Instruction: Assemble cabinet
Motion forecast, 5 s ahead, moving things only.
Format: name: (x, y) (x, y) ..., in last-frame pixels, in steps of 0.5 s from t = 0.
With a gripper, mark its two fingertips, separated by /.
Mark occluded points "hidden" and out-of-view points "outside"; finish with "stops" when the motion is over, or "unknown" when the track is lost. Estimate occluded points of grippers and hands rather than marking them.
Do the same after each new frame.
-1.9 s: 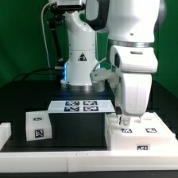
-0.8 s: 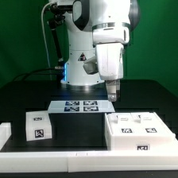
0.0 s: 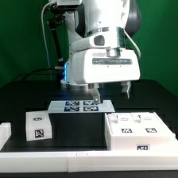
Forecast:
white cabinet body with doors: (139, 133) (139, 133) (139, 133) (139, 133) (139, 133) (139, 133) (138, 133) (137, 132) (135, 129) (133, 124) (132, 119)
robot gripper: (98, 104)/(125, 100) (97, 106)/(129, 101) (102, 110)/(140, 106) (110, 122)/(145, 117) (108, 126)/(144, 121) (107, 132)/(143, 127) (114, 132)/(140, 128) (122, 131)/(133, 129) (122, 122)/(131, 121) (121, 107)/(130, 106) (122, 91)/(130, 90)

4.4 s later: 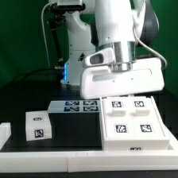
white cabinet body with doors: (133, 125) (132, 120) (130, 118) (131, 118) (131, 119) (133, 120) stops
robot gripper: (121, 111)/(130, 110) (122, 92)/(130, 91) (120, 88)/(128, 87) (124, 82)/(132, 81) (126, 80)/(134, 79) (125, 79)/(136, 78) (100, 88)/(128, 84) (52, 97)/(90, 93) (39, 101)/(77, 95) (27, 108)/(64, 102) (21, 117)/(58, 112)

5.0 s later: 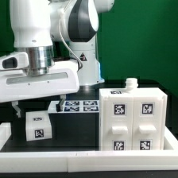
white cabinet top block: (38, 126) (38, 126) (38, 126) (41, 125) (45, 120) (64, 98) (92, 75) (104, 71) (116, 62) (129, 68) (132, 73)
robot gripper: (21, 117)/(58, 112) (17, 122)/(55, 115) (19, 126)/(56, 119) (27, 127)/(55, 121) (31, 123)/(56, 117) (49, 100)/(75, 95) (76, 77)/(105, 73) (87, 73)/(117, 69) (97, 65)/(129, 61) (110, 70)/(141, 66) (113, 76)/(144, 72)

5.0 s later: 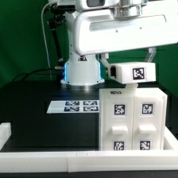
white cabinet body with doors: (133, 120) (133, 120) (133, 120) (134, 120) (135, 120) (136, 120) (137, 120) (137, 119) (136, 119) stops
white cabinet top block: (132, 73) (134, 80) (135, 81) (135, 81) (134, 81) (134, 81) (136, 81) (138, 80) (139, 80) (137, 80) (136, 80)
robot gripper: (113, 76)/(144, 72) (115, 83)/(147, 79) (116, 85)/(147, 81) (118, 84)/(149, 81) (119, 83)/(150, 81) (121, 81)/(152, 82) (128, 80)/(154, 82) (134, 79)/(151, 84) (140, 79)/(146, 86) (142, 74)/(145, 81) (145, 66)/(148, 72)

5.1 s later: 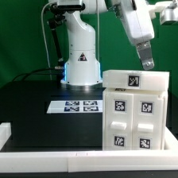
robot gripper: (146, 65)/(149, 70) (133, 68)/(165, 64) (125, 71)/(171, 62) (125, 71)/(167, 61) (125, 72)/(161, 61) (131, 75)/(154, 66) (133, 81)/(147, 72) (132, 84)/(145, 75) (130, 86)/(145, 77) (123, 86)/(150, 77) (121, 85)/(152, 78)

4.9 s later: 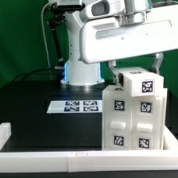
white cabinet top block: (139, 81) (133, 81) (134, 81) (136, 81) (137, 81) (136, 82) stops
robot gripper: (121, 85)/(152, 78) (120, 83)/(152, 78) (122, 81)/(149, 78) (127, 79)/(142, 79) (135, 76)/(135, 80) (137, 74)/(132, 77) (140, 71)/(130, 73) (139, 68)/(137, 67) (129, 67)/(156, 59) (121, 68)/(162, 57) (118, 69)/(163, 57)

